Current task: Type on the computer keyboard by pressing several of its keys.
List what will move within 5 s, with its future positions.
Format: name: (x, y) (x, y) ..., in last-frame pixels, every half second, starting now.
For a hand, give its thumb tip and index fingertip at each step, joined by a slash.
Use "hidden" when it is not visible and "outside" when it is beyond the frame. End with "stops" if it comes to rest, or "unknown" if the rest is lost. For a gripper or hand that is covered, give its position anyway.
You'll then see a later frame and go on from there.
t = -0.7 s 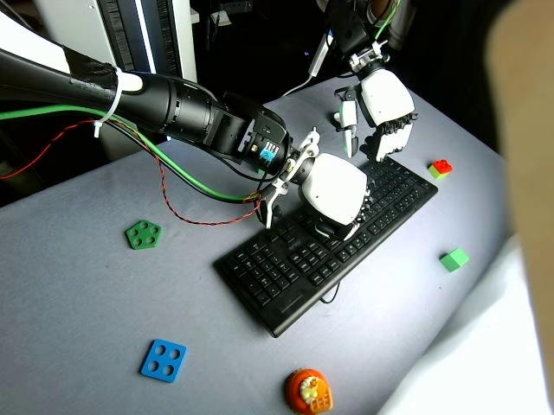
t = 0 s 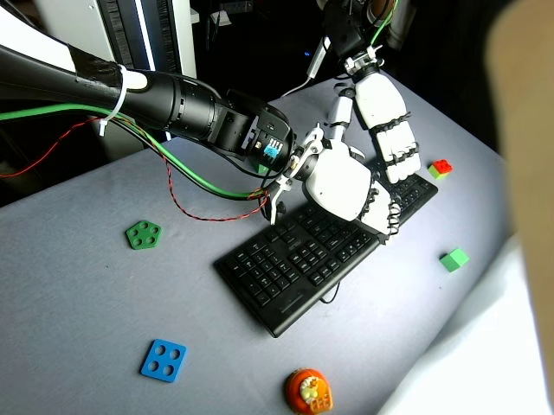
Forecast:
left robot hand: (358, 178)/(395, 216) (350, 178)/(380, 215) (342, 179)/(365, 213) (336, 180)/(354, 213) (335, 182)/(352, 214) (335, 184)/(351, 215) (335, 184)/(351, 215) (338, 183)/(354, 215) (341, 182)/(359, 214) (339, 188)/(360, 220) (333, 194)/(356, 228)
right robot hand: (333, 150)/(393, 182) (332, 151)/(386, 184) (330, 152)/(378, 187) (330, 153)/(374, 189) (334, 157)/(377, 190) (338, 162)/(381, 192) (341, 162)/(376, 191) (342, 162)/(378, 193) (344, 162)/(383, 197) (349, 167)/(393, 193) (344, 171)/(397, 193)

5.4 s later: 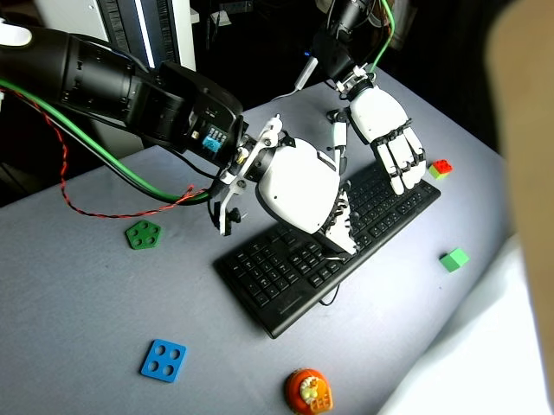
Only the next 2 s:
left robot hand: (328, 198)/(351, 233) (325, 201)/(349, 237) (320, 201)/(345, 238) (317, 203)/(341, 240) (315, 207)/(340, 244)
right robot hand: (338, 174)/(399, 194) (348, 182)/(408, 197) (360, 182)/(414, 198) (356, 181)/(411, 199) (344, 182)/(404, 201)

